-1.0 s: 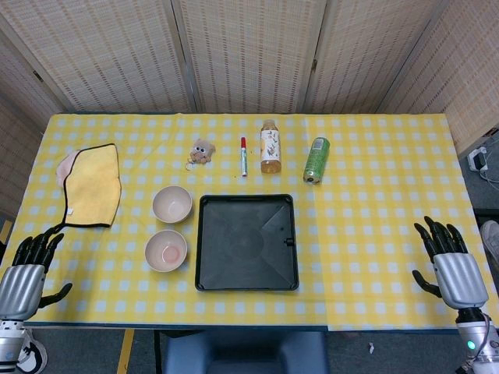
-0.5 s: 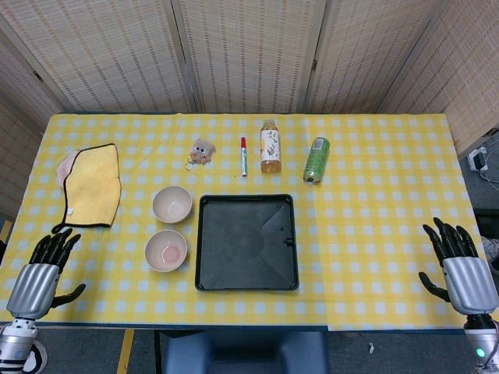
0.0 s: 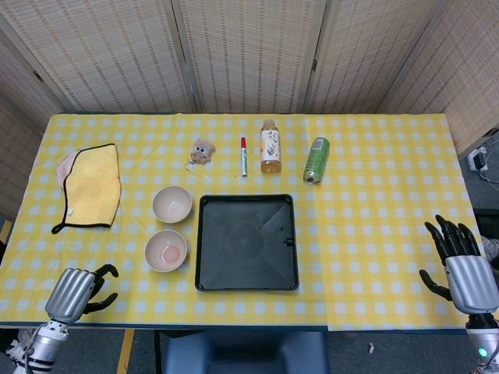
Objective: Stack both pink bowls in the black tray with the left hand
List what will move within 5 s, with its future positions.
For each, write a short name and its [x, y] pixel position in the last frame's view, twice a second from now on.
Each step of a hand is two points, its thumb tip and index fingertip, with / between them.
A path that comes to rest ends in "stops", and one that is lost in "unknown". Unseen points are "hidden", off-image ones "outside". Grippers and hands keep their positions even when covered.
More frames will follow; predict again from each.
pink bowl with sticker: [166, 251] [166, 251] [166, 251] [166, 249] [173, 248] [187, 245] [215, 241] [233, 240] [239, 241] stops
left robot hand: [116, 295]/[117, 276] [138, 289]/[140, 272] [151, 278]/[154, 264] [159, 272]/[160, 265] [165, 269]/[165, 265] [180, 267]/[180, 263] [206, 263]/[207, 259] [225, 261]/[225, 257] [226, 263]/[236, 241] [206, 256]/[213, 231] [177, 238]/[178, 224]
right robot hand: [421, 270]/[426, 223] [419, 270]/[423, 223] [419, 270]/[424, 223] [420, 271]/[424, 223] [422, 271]/[426, 223] [419, 275]/[423, 227] [422, 278]/[426, 229] [431, 281]/[436, 231] [433, 281]/[439, 231] [430, 281]/[435, 231] [425, 282]/[428, 233]

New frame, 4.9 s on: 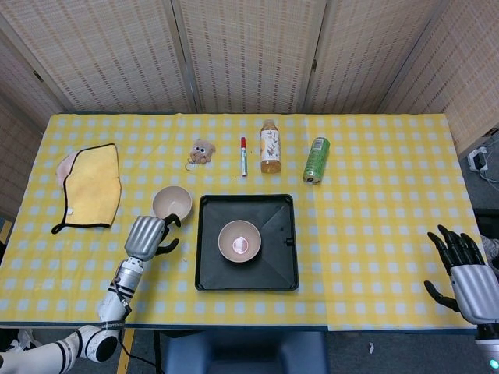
plain pink bowl: [172, 204] [172, 204] [172, 204] [173, 203] [177, 203] [194, 210] [223, 223] [241, 230] [241, 232] [240, 237] [240, 240]
left robot hand: [178, 240]/[179, 226] [172, 230]/[173, 217] [165, 224]/[167, 215] [165, 222]/[165, 218] [172, 223]/[172, 219] [186, 232]/[187, 228] [213, 245]/[214, 241] [231, 252]/[232, 248] [231, 253]/[232, 249] [230, 258]/[232, 254] [232, 262]/[238, 247]
right robot hand: [426, 282]/[429, 233] [422, 283]/[423, 235] [421, 281]/[421, 233] [419, 281]/[419, 233] [417, 283]/[416, 235] [410, 287]/[408, 240] [416, 291]/[416, 243] [427, 294]/[430, 244] [430, 294]/[435, 244] [433, 297]/[437, 247] [433, 298]/[437, 248]

